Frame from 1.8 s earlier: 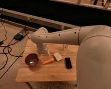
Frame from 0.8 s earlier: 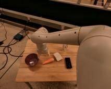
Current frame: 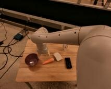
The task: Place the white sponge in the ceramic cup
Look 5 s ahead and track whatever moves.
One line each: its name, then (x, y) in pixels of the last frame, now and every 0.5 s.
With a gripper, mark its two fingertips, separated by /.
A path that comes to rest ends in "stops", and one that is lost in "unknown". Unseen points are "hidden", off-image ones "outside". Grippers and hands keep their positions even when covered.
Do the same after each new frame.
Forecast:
white sponge: (58, 57) (58, 57) (58, 57) (58, 57) (58, 57) (58, 57) (58, 57) (58, 57) (58, 57) (58, 56) (58, 54)
robot's right gripper: (39, 59)/(50, 57) (39, 59)/(50, 57) (44, 60)/(54, 58) (48, 59)/(57, 58) (51, 57)/(60, 56) (52, 57)/(60, 55) (53, 57)/(60, 55) (53, 58)/(61, 55) (53, 58)/(61, 56) (56, 57)/(58, 56) (56, 53)/(57, 53)

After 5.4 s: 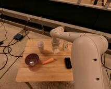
white sponge: (56, 50) (51, 43) (47, 41) (44, 40) (42, 40) (40, 41) (40, 42) (40, 43) (40, 43) (40, 44) (40, 44)
robot's right gripper: (54, 49)/(55, 48) (49, 42)/(49, 42) (46, 39)/(46, 39) (42, 38)/(43, 38) (40, 39)/(40, 39) (38, 40)/(39, 40) (38, 41)/(38, 41) (35, 42)/(41, 40) (34, 43)/(43, 40) (34, 43)/(43, 40) (35, 44)/(44, 40)

